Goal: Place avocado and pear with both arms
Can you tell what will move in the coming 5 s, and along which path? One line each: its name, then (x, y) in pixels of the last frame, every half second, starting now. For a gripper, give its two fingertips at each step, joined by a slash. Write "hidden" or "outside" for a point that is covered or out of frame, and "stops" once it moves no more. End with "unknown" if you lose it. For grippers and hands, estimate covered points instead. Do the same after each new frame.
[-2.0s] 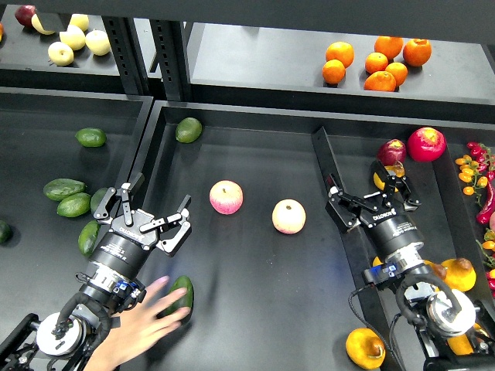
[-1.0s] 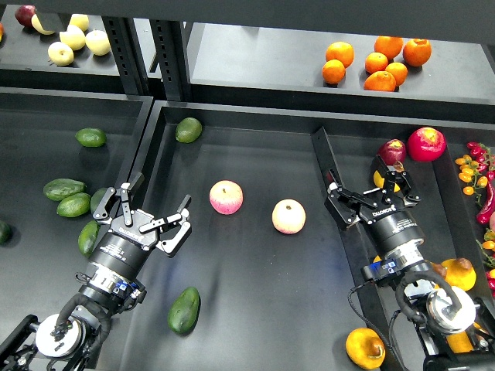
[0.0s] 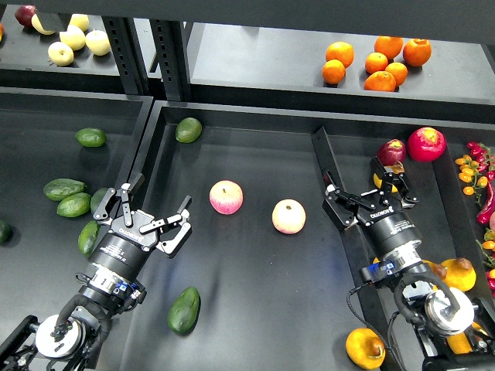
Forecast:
robot's left gripper: (153, 180)/(195, 202) (173, 182)/(212, 209) (183, 169)/(199, 217) (203, 175)/(197, 224) (187, 191)/(157, 222) (183, 222)/(144, 236) (185, 252)/(144, 255) (197, 275)/(156, 272) (197, 289)/(157, 285) (201, 301)/(161, 296) (203, 311)/(164, 306)
robot's right gripper: (371, 170)/(330, 180) (372, 169)/(331, 180) (373, 167)/(331, 177) (372, 161)/(331, 172) (369, 145)/(328, 156) (368, 128)/(325, 141) stops

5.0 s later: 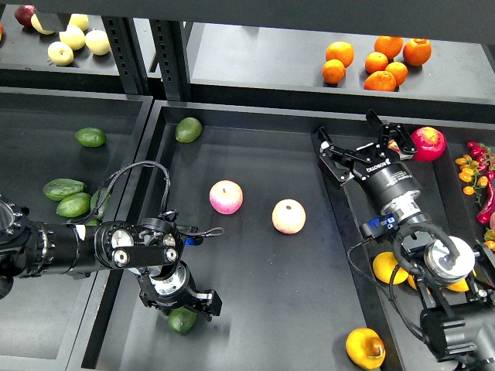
green avocado: (184, 311) (184, 311) (183, 297) (162, 249) (89, 230) (46, 242) (46, 264) (46, 271) (45, 281) (46, 283) (55, 282)
robot's left gripper: (203, 311)/(164, 306) (186, 315)/(172, 313) (181, 303)/(178, 303) (166, 249)/(163, 250) (93, 229)/(90, 232) (45, 247)/(42, 250) (44, 265)/(40, 270) (46, 273)/(40, 280) (47, 281)/(35, 294) (46, 278)/(26, 297) (43, 266)/(16, 292)

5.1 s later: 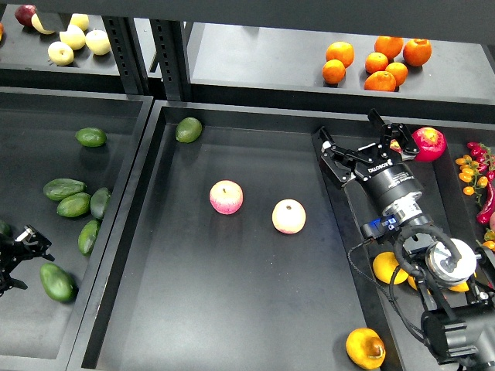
robot's left gripper: (42, 262)/(13, 291) (39, 208)/(12, 246) (47, 141)/(34, 183) (100, 85)/(105, 133) (159, 89)/(179, 134) (187, 99)/(217, 138) (160, 134)/(193, 166) (141, 157)/(180, 183) (139, 168)/(178, 194) (139, 172)/(178, 197) (141, 174)/(179, 199)
robot's right gripper: (371, 123)/(327, 137) (369, 124)/(325, 138) (366, 126)/(323, 140) (358, 133)/(316, 148) (357, 134)/(315, 150) (349, 141)/(310, 164) (346, 151)/(314, 185) (339, 178)/(325, 224) (369, 189)/(380, 234) (403, 223)/(434, 255) (372, 279)/(410, 301)

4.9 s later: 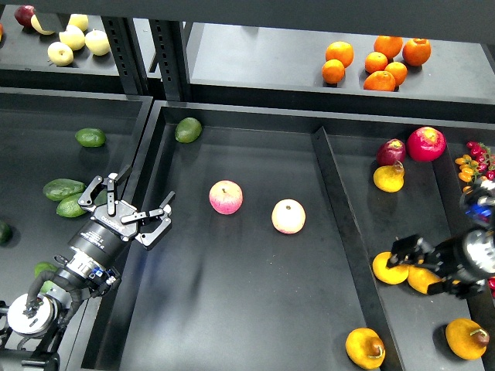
yellow pear: (365, 348) (365, 348) (365, 348) (365, 348) (365, 348) (358, 346) (336, 296) (386, 289) (435, 333) (424, 335) (422, 336)
robot's left gripper: (140, 173)/(179, 198) (141, 175)/(179, 200) (141, 175)/(179, 201) (140, 177)/(178, 203) (141, 177)/(179, 203) (141, 177)/(179, 202) (141, 181)/(179, 206) stops
robot's right gripper: (381, 266)/(418, 290) (364, 304)/(404, 322) (361, 322)/(401, 337) (360, 326)/(393, 338) (363, 329)/(388, 339) (362, 334)/(370, 339) (343, 275)/(350, 280) (416, 273)/(422, 280) (448, 320)/(455, 328) (429, 320)/(438, 330) (427, 318)/(438, 330)

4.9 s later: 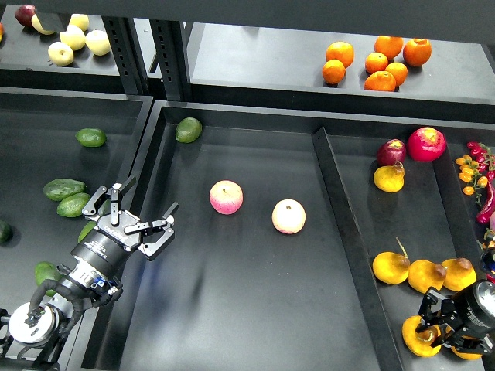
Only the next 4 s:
robot's left gripper: (144, 183)/(182, 209) (144, 182)/(181, 208) (143, 185)/(181, 210) (146, 186)/(183, 212) (147, 188)/(184, 214) (147, 188)/(184, 214) (147, 191)/(184, 217) (160, 193)/(195, 221) (163, 192)/(198, 221)
robot's right gripper: (427, 319)/(438, 330) (422, 308)/(452, 339) (453, 285)/(486, 324) (425, 203)/(434, 249) (402, 149)/(388, 196) (375, 113)/(341, 150) (363, 143)/(324, 159) (347, 181)/(310, 197) (336, 187)/(298, 207)

